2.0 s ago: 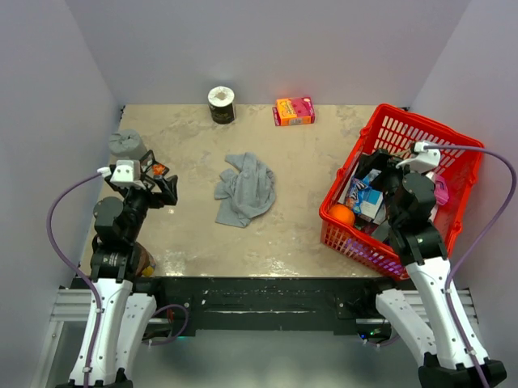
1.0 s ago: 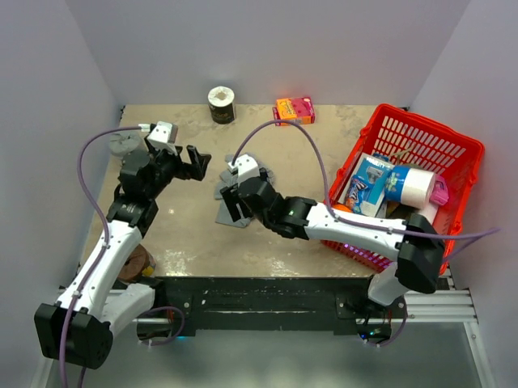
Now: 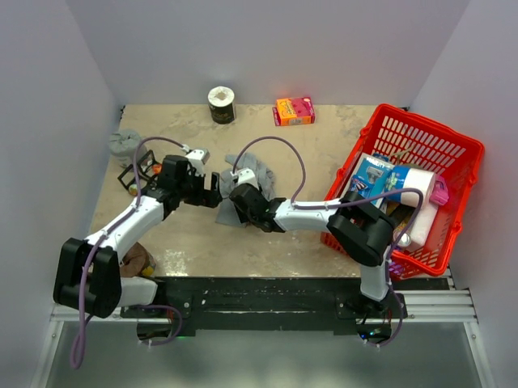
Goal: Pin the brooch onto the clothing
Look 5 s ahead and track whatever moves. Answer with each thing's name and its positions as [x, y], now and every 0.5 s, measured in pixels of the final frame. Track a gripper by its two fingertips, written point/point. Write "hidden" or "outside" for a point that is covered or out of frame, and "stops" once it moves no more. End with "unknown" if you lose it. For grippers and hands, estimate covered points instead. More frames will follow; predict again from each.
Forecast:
gray tank top: [245, 189] [245, 189] [244, 188] [245, 183] [264, 174] [295, 182] [292, 182] [287, 180] [282, 180] [276, 183] [259, 196]
robot's left gripper: [197, 193]/[221, 198] [208, 215]/[227, 220] [226, 223]/[226, 223] [178, 177]/[178, 177] [165, 178]/[165, 178] [199, 182]/[221, 192] [236, 171]/[249, 193] [256, 182]/[265, 198] [268, 193]/[274, 201] [266, 179]/[266, 179] [223, 161]/[223, 162]
robot's right gripper: [243, 209]/[255, 204] [252, 196]/[253, 196] [257, 194]/[257, 194] [277, 151]/[278, 151] [312, 117]/[313, 117] [298, 139]/[299, 139] [283, 129]/[284, 129] [284, 133]/[285, 133] [288, 134]/[289, 134] [296, 141]/[296, 141] [286, 170]/[297, 167]

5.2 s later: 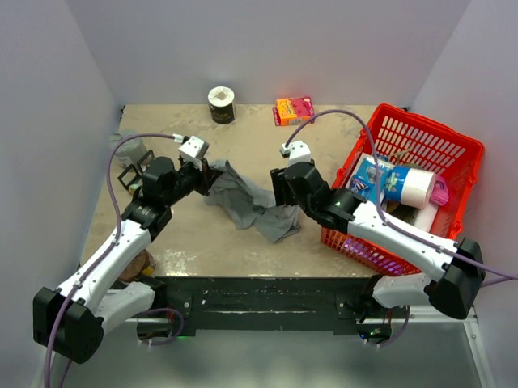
red basket of groceries: [401, 190] [403, 191] [405, 192] [407, 193] [409, 195] [411, 196] [412, 197] [414, 198] [416, 199] [418, 200] [420, 202]
robot's left gripper: [220, 170]/[220, 170] [214, 175]/[215, 175] [205, 173]/[205, 173] [204, 171]/[205, 171] [207, 172]/[208, 173] [207, 172]/[208, 172] [208, 172]/[209, 173] [209, 173]/[209, 173] stops
robot's right gripper: [277, 188]/[297, 182] [266, 211]/[288, 204] [274, 202]/[291, 202] [271, 198]/[284, 200] [271, 194]/[281, 195] [272, 195]/[285, 197] [255, 197]/[274, 197] [264, 207]/[283, 206] [296, 205]/[316, 208] [312, 210]/[334, 216] [323, 218]/[346, 222]

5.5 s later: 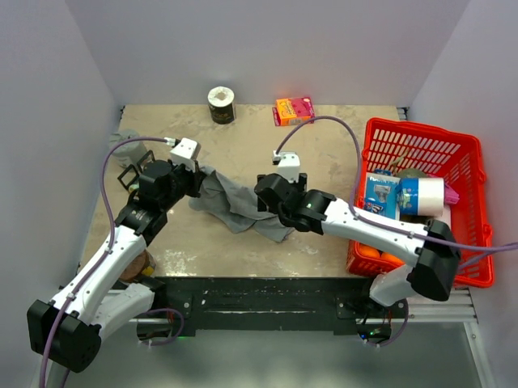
gray tank top: [245, 205] [245, 205] [245, 205] [244, 200] [260, 131] [257, 148] [248, 195] stops
robot's left gripper: [204, 172]/[204, 172] [202, 172]/[203, 172] [203, 172]/[203, 172] [198, 161]/[198, 161] [197, 59]/[198, 59] [173, 101]/[196, 101] [182, 147]/[205, 147] [202, 166]/[225, 172] stops
robot's right gripper: [266, 195]/[291, 194] [276, 200]/[294, 202] [277, 199]/[289, 201] [285, 191]/[285, 191] [331, 119]/[332, 119] [245, 187]/[260, 183] [250, 213]/[273, 207] [290, 219]/[310, 218] [289, 227]/[303, 226] [288, 228]/[295, 227] [274, 237]/[274, 237]

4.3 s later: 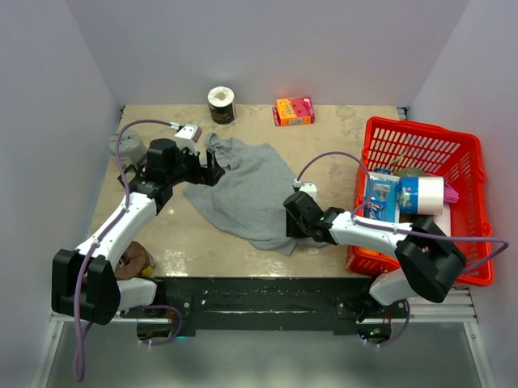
gray tank top: [248, 195] [248, 195] [253, 200] [251, 208] [252, 210] [249, 208] [242, 201] stops
robot's left gripper: [200, 165]/[224, 171] [199, 164]/[223, 170] [198, 164]/[222, 170] [193, 171]/[218, 176] [203, 192]/[223, 195] [208, 166]/[227, 169] [210, 151]/[231, 153] [200, 146]/[225, 152] [185, 218]/[212, 217] [178, 235]/[204, 228] [181, 249]/[205, 243]
robot's right gripper: [289, 229]/[300, 228] [289, 228]/[289, 228] [237, 256]/[237, 256] [202, 277]/[220, 261] [250, 230]/[270, 224] [249, 236]/[270, 228] [259, 225]/[282, 219] [277, 232]/[299, 230] [294, 239]/[312, 237] [298, 242]/[310, 242] [300, 241]/[302, 241]

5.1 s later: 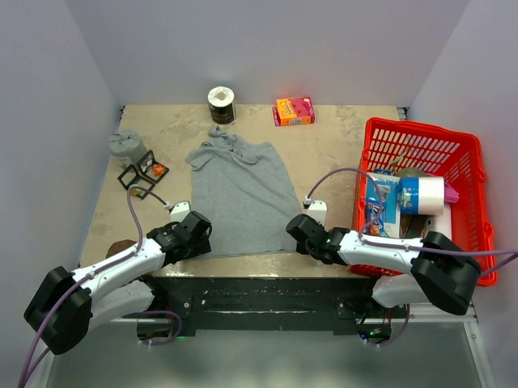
gray tank top: [242, 200] [242, 200] [242, 200] [242, 190] [245, 175] [253, 178] [259, 147] [262, 76] [258, 142] [256, 168] [256, 176]
robot's left gripper: [182, 251]/[203, 245] [181, 254]/[192, 250] [187, 251]/[193, 249] [199, 233]/[199, 233] [171, 135]/[171, 134] [117, 70]/[118, 70] [190, 73]/[190, 73] [177, 3]/[178, 3] [202, 176]/[202, 176] [196, 209]/[197, 209] [191, 224]/[191, 224]
robot's right gripper: [301, 241]/[303, 242] [303, 242]/[304, 242] [303, 242]/[303, 242] [303, 230]/[303, 230] [305, 147]/[305, 147] [365, 81]/[365, 81] [316, 72]/[316, 72] [348, 15]/[348, 15] [315, 158]/[315, 158] [301, 206]/[301, 206] [309, 227]/[309, 227]

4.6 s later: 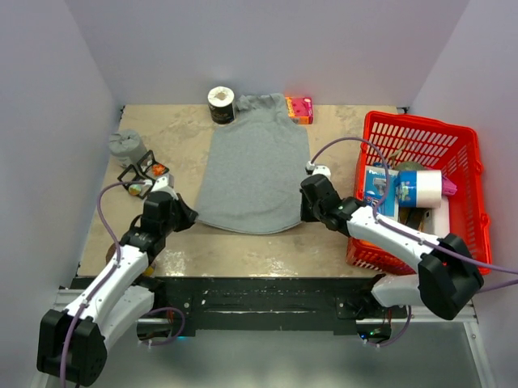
gray tank top: [256, 170] [256, 177] [257, 184] [257, 188] [256, 191] [256, 193] stops
robot's left gripper: [195, 213]/[195, 213] [191, 226]/[191, 225] [194, 233]/[194, 233] [193, 241]/[193, 241] [190, 243]/[190, 243] [190, 246]/[190, 246] [180, 254]/[202, 242] [179, 219]/[207, 215] [152, 178]/[182, 177] [152, 161]/[174, 158] [149, 164]/[167, 159]
robot's right gripper: [303, 211]/[303, 211] [310, 228]/[310, 228] [316, 243]/[316, 243] [317, 249]/[317, 249] [316, 252]/[316, 252] [318, 254]/[318, 254] [308, 255]/[324, 256] [295, 240]/[312, 239] [281, 219]/[298, 217] stops

